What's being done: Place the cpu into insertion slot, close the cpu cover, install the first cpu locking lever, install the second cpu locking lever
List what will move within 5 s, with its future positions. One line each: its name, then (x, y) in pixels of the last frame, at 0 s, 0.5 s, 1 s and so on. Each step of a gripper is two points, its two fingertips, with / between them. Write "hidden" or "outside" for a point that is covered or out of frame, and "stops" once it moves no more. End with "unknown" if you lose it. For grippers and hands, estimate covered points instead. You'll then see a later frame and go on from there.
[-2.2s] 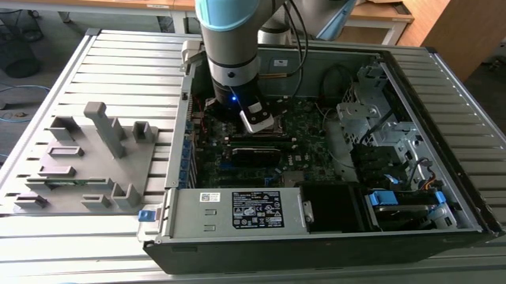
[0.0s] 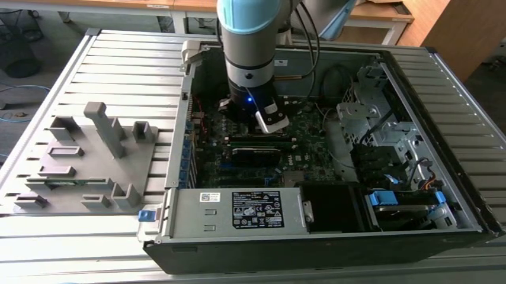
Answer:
gripper: (256, 132)/(256, 132) (259, 131)/(258, 131) (259, 128)/(258, 128) (262, 127)/(262, 127) (263, 126)/(263, 126) (263, 124)/(263, 124) (263, 120)/(263, 120) (263, 120)/(263, 120) (262, 120)/(262, 120) stops

